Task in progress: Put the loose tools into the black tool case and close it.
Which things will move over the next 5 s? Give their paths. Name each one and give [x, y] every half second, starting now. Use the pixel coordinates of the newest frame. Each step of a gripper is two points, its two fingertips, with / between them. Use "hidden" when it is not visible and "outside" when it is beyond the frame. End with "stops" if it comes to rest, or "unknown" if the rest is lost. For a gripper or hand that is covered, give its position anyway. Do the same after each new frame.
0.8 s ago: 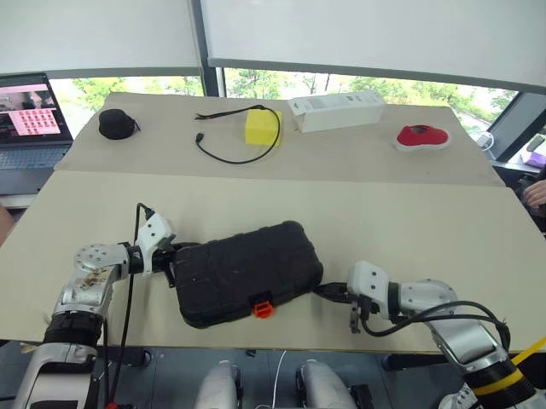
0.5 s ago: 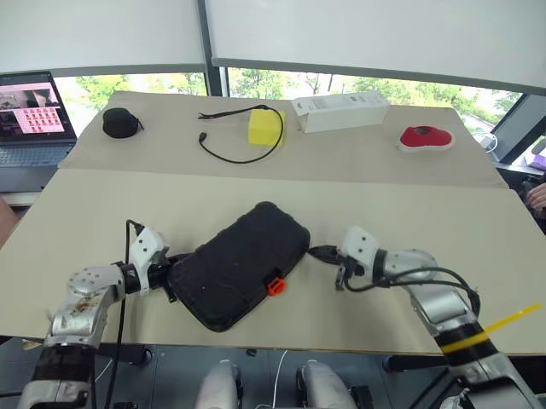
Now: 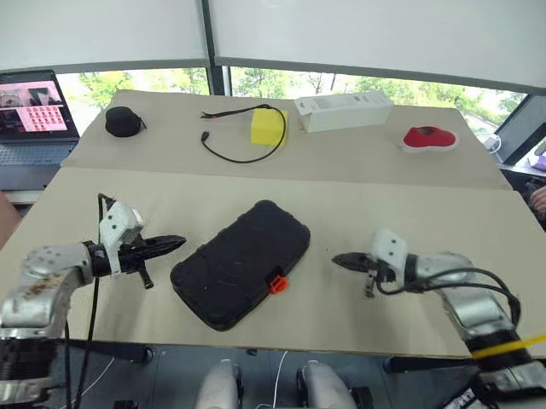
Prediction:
left gripper: [185, 238]/[186, 241] [245, 243]/[246, 245] [247, 243]/[247, 245] [245, 243]/[246, 245] [245, 245]/[246, 247] [246, 246]/[246, 249] [247, 248]/[247, 250] [247, 249]/[247, 251] [206, 256]/[214, 267] [164, 263]/[182, 284] [122, 268]/[148, 295]
right gripper: [332, 258]/[332, 261] [296, 291]/[296, 292] [283, 288]/[283, 291] [278, 286]/[278, 289] [269, 282]/[269, 285] [270, 282]/[270, 285] [272, 283]/[272, 285] [272, 284]/[272, 286] [304, 270]/[301, 285] [335, 256]/[329, 284] [367, 244]/[358, 280]

